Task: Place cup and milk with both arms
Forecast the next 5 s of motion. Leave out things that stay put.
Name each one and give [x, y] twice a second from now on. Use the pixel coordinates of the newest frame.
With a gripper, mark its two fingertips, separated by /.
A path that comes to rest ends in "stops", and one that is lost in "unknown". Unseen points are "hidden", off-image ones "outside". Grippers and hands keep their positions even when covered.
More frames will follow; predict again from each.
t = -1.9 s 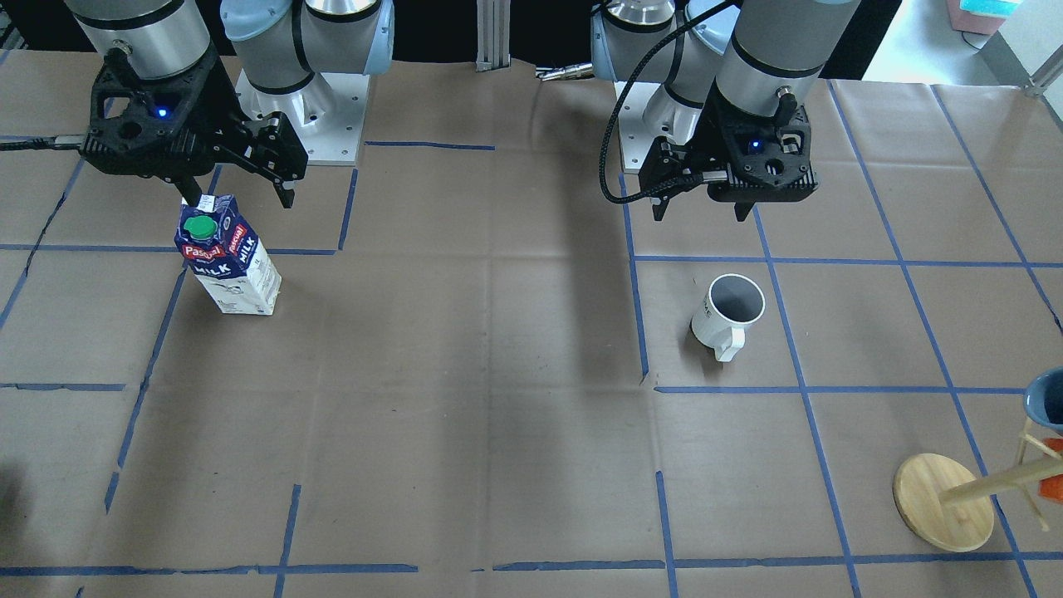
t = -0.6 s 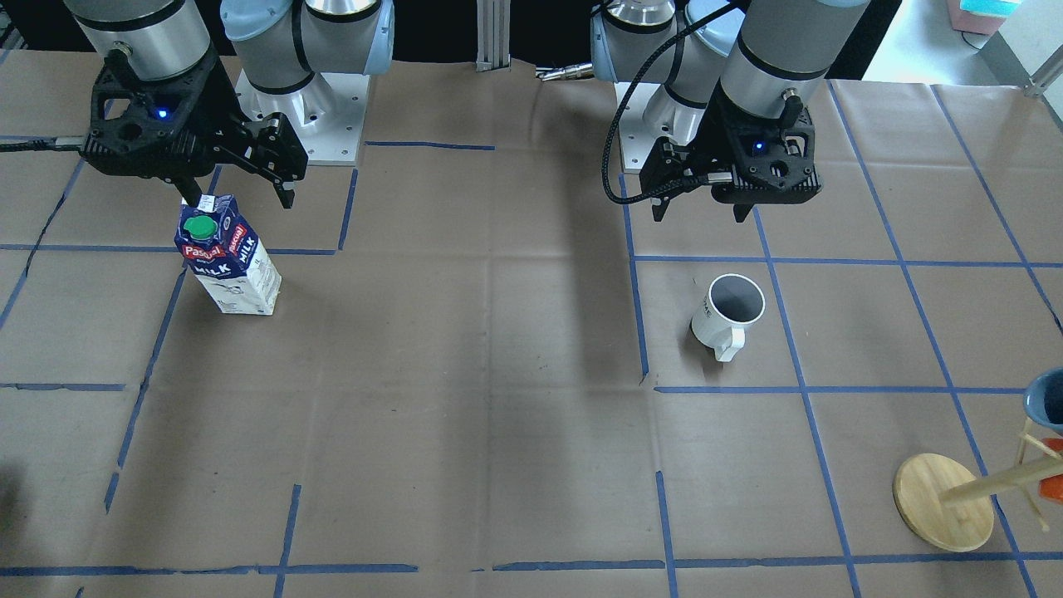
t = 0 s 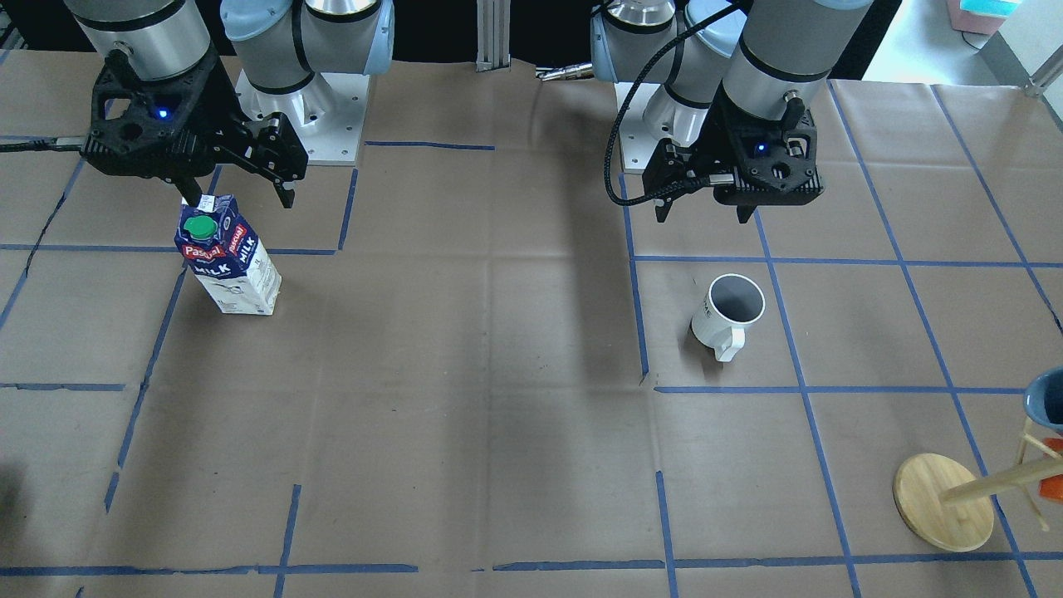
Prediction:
white mug: [728, 316] [728, 316] [728, 316] [728, 316] [728, 316] [728, 317] [729, 322] [724, 332] [644, 390] [565, 447] [529, 478]
robot's left gripper: [744, 214]/[670, 213] [802, 241]/[731, 237] [803, 255]/[741, 254] [794, 289]/[735, 286] [794, 300]/[738, 297] [783, 302]/[740, 300] [767, 302]/[760, 302] [766, 316]/[763, 316] [687, 372]/[683, 371] [595, 448]/[591, 448] [568, 485]/[564, 484]

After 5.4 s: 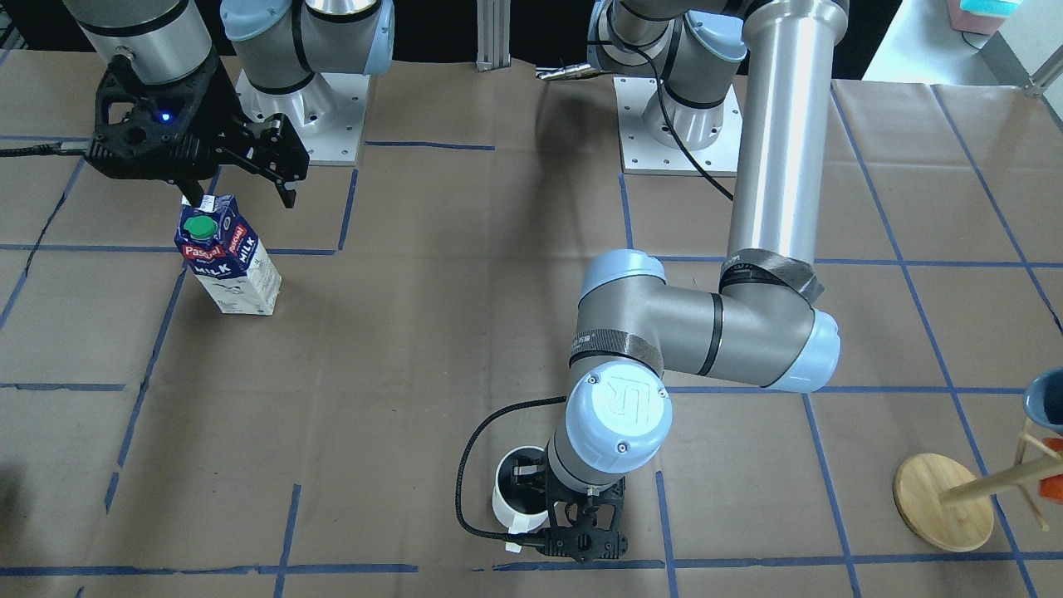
milk carton with green cap: [229, 257] [229, 257] [229, 257] [229, 257] [229, 257] [229, 257] [229, 257] [229, 257] [224, 259] [217, 262] [229, 288]
robot's left gripper: [566, 486]/[563, 486] [564, 484]/[560, 484] [579, 484]/[551, 483] [622, 434]/[546, 432] [674, 258]/[587, 254] [732, 152]/[653, 153] [747, 163]/[670, 166] stops
robot's right gripper: [289, 204]/[203, 202] [290, 207]/[206, 206] [244, 207]/[158, 209] [207, 195]/[123, 198] [213, 218]/[134, 221] [231, 229]/[159, 231] [249, 230]/[184, 232] [243, 232]/[182, 231] [228, 241]/[181, 240] [218, 238]/[176, 237] [186, 237]/[145, 235]

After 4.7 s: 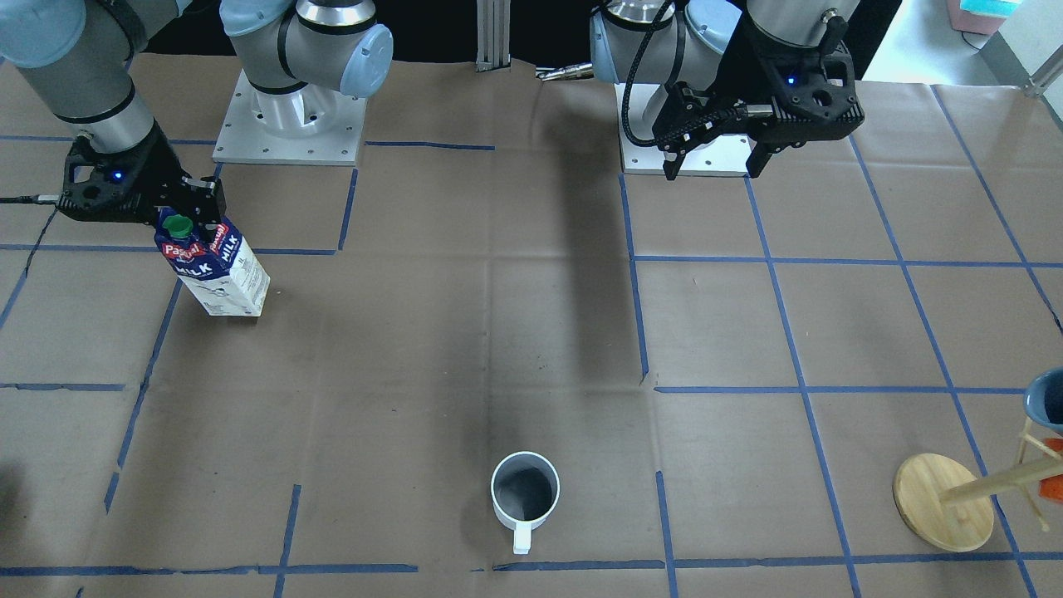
milk carton with green cap: [214, 262] [238, 305] [262, 347] [325, 401] [425, 468] [442, 480] stops
robot's right gripper: [211, 239]/[172, 237] [172, 235]/[130, 234] [223, 286]/[176, 288] [366, 403]/[318, 407] [444, 467]/[398, 471] [455, 484]/[409, 486] [477, 479]/[406, 482] [459, 431]/[371, 437] [360, 321]/[267, 328] [301, 232]/[216, 232] [306, 222]/[226, 219]

